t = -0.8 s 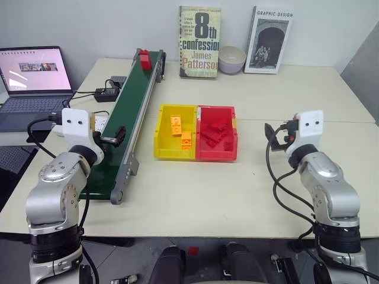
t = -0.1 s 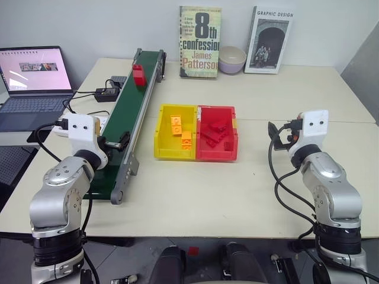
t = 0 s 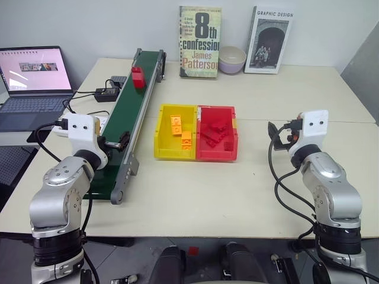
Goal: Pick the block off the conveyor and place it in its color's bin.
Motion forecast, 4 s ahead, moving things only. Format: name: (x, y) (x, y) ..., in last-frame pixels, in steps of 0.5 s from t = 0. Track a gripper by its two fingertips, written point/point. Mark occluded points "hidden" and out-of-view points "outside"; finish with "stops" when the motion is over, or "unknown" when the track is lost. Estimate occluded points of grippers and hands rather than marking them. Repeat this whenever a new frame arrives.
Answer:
red block: (138, 78) (132, 91) (126, 107) (120, 124) (112, 137) (133, 120) (196, 107) (203, 124) (209, 141)
left gripper: (128, 132)/(95, 129) (130, 132)/(97, 129) (133, 129)/(100, 126) (134, 130)/(103, 128) (127, 136)/(102, 135) (149, 122)/(130, 118) (210, 114)/(196, 103) (201, 120)/(189, 104) (192, 125)/(181, 105)
right gripper: (269, 122)/(300, 114) (244, 120)/(268, 109) (222, 138)/(237, 118) (211, 150)/(221, 124) (216, 150)/(226, 125) (222, 148)/(235, 124) (233, 140)/(253, 120) (231, 139)/(252, 120) (229, 139)/(250, 120)

